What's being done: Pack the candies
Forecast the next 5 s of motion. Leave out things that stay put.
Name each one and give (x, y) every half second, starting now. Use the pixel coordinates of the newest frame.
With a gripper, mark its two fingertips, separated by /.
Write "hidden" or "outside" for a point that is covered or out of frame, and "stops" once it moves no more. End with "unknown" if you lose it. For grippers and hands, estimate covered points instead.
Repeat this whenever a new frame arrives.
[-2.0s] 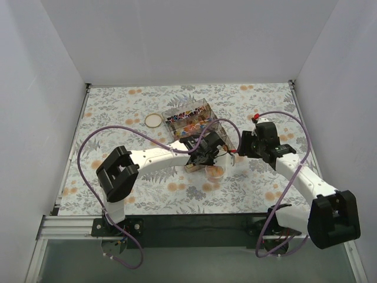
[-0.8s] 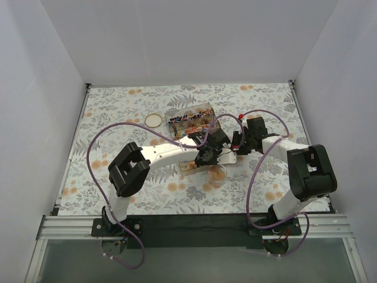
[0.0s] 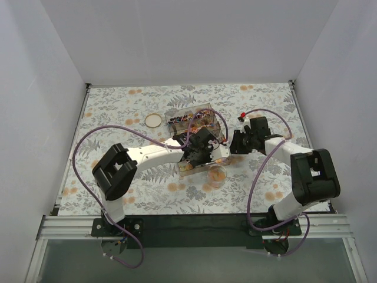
metal scoop: (212, 160) (211, 158) (211, 169) hidden hidden hidden (211, 159) (211, 159) (211, 158) (210, 157) (207, 156)
robot's left gripper: (200, 161)/(201, 163) (199, 155)/(200, 157) (194, 165)/(194, 167) (192, 171)/(192, 173) (195, 170)/(194, 172) (195, 168)/(194, 170) (190, 157)/(190, 160) (194, 159)/(195, 162) (196, 160)/(197, 162) (196, 160)/(197, 163) (192, 155)/(194, 164)
robot's right gripper: (228, 151)/(230, 151) (236, 148)/(243, 148) (243, 150)/(253, 150) (244, 154)/(255, 154) (244, 155)/(255, 155) (244, 155)/(255, 155) (232, 147)/(240, 145) (221, 153)/(227, 152) (218, 153)/(222, 153) (218, 153)/(218, 153) (218, 151)/(218, 151)

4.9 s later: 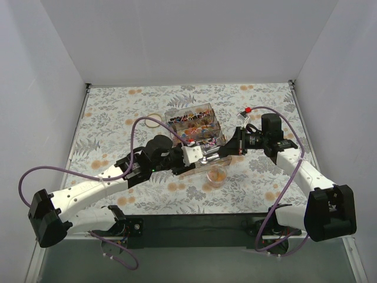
metal scoop: (207, 156) (206, 157) (206, 157) (206, 157) (206, 158) (206, 158) (206, 158) (205, 158) (204, 157) (192, 129) (185, 128)
robot's left gripper: (191, 154)/(194, 164) (194, 159)/(196, 165) (195, 160)/(196, 162) (195, 160)/(196, 162) (195, 154)/(197, 158) (193, 156)/(195, 163) (194, 161)/(195, 166) (194, 162)/(194, 164) (193, 159)/(194, 162) (177, 131)/(178, 133) (171, 128)/(171, 130)
robot's right gripper: (218, 151)/(218, 151) (218, 153)/(218, 153) (218, 152)/(218, 152) (218, 153)/(218, 153) (218, 155)/(218, 155) (218, 155)/(218, 155) (218, 155)/(218, 155) (217, 155)/(217, 155) (217, 154)/(217, 154) (222, 118)/(228, 120) (222, 118)/(231, 118)

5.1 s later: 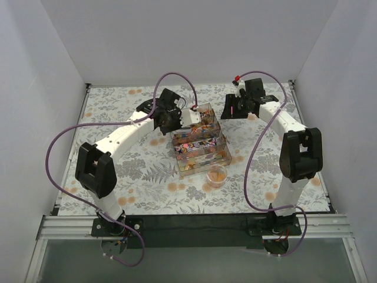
metal scoop: (184, 128) (181, 128) hidden hidden hidden hidden hidden (199, 127) stops
robot's left gripper: (170, 127)/(171, 129) (162, 127)/(163, 129) (169, 128)/(169, 130) (173, 128)/(173, 130) (180, 128)/(180, 130) (186, 131)/(187, 133) (189, 132)/(189, 134) (190, 132)/(190, 134) (185, 134)/(186, 135) (184, 135)/(184, 137) (185, 132)/(186, 133)
robot's right gripper: (222, 117)/(231, 117) (219, 118)/(228, 116) (217, 116)/(226, 113) (217, 116)/(222, 115) (216, 120)/(218, 119) stops

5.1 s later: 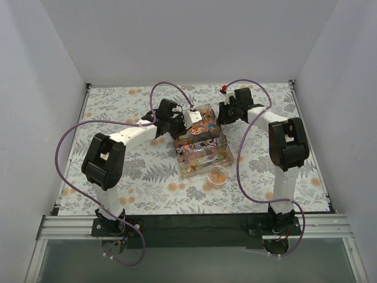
metal scoop: (197, 127) (195, 127) (194, 129) (191, 144) (199, 159) (202, 171) (206, 175) (210, 176) (211, 176) hidden hidden
robot's left gripper: (185, 132)/(186, 134) (183, 132)/(184, 134) (180, 134)/(181, 136) (180, 149)/(181, 151) (186, 162)/(186, 164) (186, 173)/(186, 175) (189, 174)/(189, 176) (190, 174)/(190, 176) (192, 173)/(192, 175) (189, 173)/(189, 175) (188, 172)/(188, 174)
robot's right gripper: (218, 122)/(220, 121) (220, 123)/(226, 121) (227, 121)/(236, 120) (233, 134)/(242, 134) (233, 151)/(242, 150) (236, 160)/(246, 159) (237, 162)/(247, 161) (238, 163)/(249, 162) stops

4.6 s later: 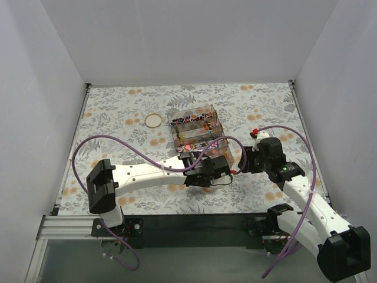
clear compartment candy box: (201, 141) (201, 141) (201, 141) (201, 141) (201, 141) (201, 141) (201, 141) (201, 141) (202, 140) (219, 134) (254, 122)
robot's left gripper: (190, 173)/(190, 175) (187, 171)/(186, 174) (183, 171)/(183, 173) (184, 174)/(183, 176) (170, 153)/(171, 155) (121, 144)/(124, 144) (114, 145)/(127, 143) (117, 140)/(132, 139) (120, 137)/(135, 137) stops
robot's right gripper: (239, 165)/(249, 163) (239, 165)/(249, 164) (239, 165)/(249, 164) (236, 165)/(246, 163) (235, 165)/(244, 163) (234, 166)/(243, 164) (233, 166)/(242, 164) (227, 151)/(236, 149) (226, 152)/(231, 151) (246, 143)/(246, 143) (284, 135)/(284, 135)

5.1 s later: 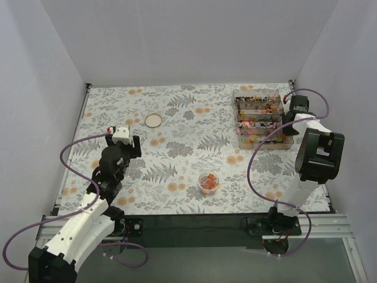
clear compartment candy box: (262, 120) (275, 121) stops
small clear jar: (209, 183) (209, 183) (209, 183) (209, 183) (209, 183) (209, 183) (204, 170) (202, 165) stops
round gold-rimmed lid: (153, 120) (153, 120) hidden hidden hidden hidden hidden hidden (165, 132) (178, 133) (178, 130)
robot's left gripper: (123, 137)/(138, 138) (127, 136)/(141, 138) (143, 126)/(158, 128) (158, 123)/(165, 124) (161, 125)/(162, 125) (163, 137)/(164, 137) (157, 141)/(158, 141) (159, 141)/(160, 141) (171, 129)/(172, 129) (180, 129)/(180, 129) (178, 127)/(179, 126)
robot's right gripper: (290, 135)/(291, 135) (295, 121)/(307, 122) (237, 136)/(250, 134) (227, 165)/(238, 162) (224, 171)/(234, 168) (216, 177)/(225, 173) (214, 166)/(214, 166) (206, 161)/(212, 159) (201, 150)/(212, 145) (197, 155)/(211, 142) (183, 152)/(190, 133)

